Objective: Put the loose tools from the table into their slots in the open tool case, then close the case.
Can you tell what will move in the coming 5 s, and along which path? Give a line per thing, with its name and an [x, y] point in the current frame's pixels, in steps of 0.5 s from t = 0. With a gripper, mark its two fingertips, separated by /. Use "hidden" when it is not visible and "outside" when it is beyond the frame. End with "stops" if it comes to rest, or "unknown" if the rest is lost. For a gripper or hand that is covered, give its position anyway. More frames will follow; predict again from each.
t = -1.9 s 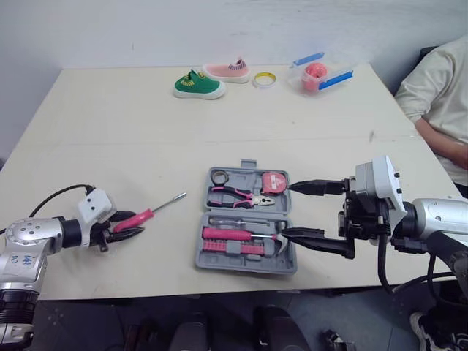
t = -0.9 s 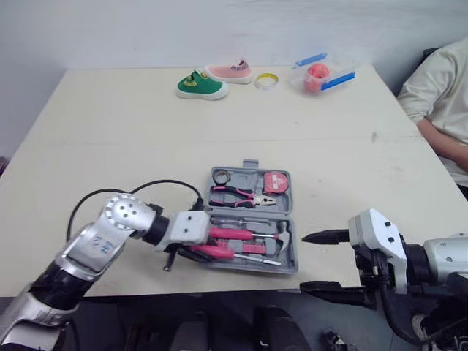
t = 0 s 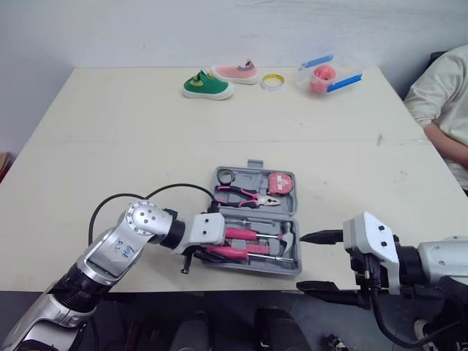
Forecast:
left gripper: [224, 250]/[227, 260] [228, 235]/[223, 271] [241, 257]/[240, 261] [242, 259]/[241, 264] [213, 226]/[213, 230] [205, 209]/[204, 212] [216, 211]/[214, 214] [218, 210]/[217, 212] [217, 209]/[216, 211] [193, 191]/[200, 199] [206, 192]/[208, 197]
right gripper: [299, 239]/[295, 285] [298, 241]/[295, 287] [295, 235]/[290, 280] [296, 234]/[290, 278] [314, 219]/[306, 245] [307, 217]/[304, 224] [290, 211]/[289, 214] [290, 213]/[291, 215] [289, 210]/[290, 212] [306, 192]/[296, 202] [287, 192]/[282, 197]

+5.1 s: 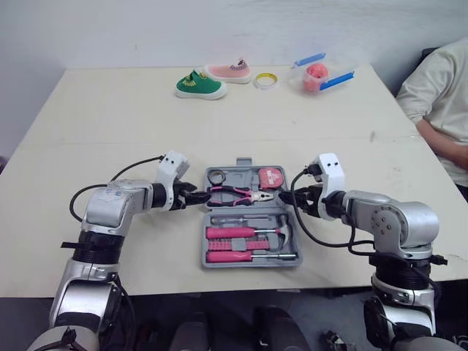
pink-handled screwdriver: [247, 257] [246, 254] [246, 246] [249, 235] [249, 241] [244, 245] hidden hidden hidden hidden hidden
grey tool case: [250, 217] [249, 214] [249, 206] [254, 192] [254, 197] [250, 216] [256, 231] [260, 232] [263, 226] [272, 219] [272, 219]
left gripper: [211, 193]/[211, 197] [207, 187]/[209, 190] [207, 181]/[210, 183] [209, 170]/[212, 173] [208, 177]/[211, 180] [201, 193]/[204, 197] [166, 192]/[172, 202] [180, 193]/[184, 202] [226, 195]/[226, 198] [232, 195]/[231, 197] [272, 210]/[271, 213]
right gripper: [281, 193]/[279, 196] [286, 190]/[284, 193] [287, 185]/[286, 188] [292, 175]/[291, 178] [296, 180]/[294, 182] [299, 196]/[295, 200] [306, 239]/[300, 262] [301, 254]/[297, 275] [289, 251]/[287, 254] [307, 231]/[306, 234] [295, 241]/[294, 244]

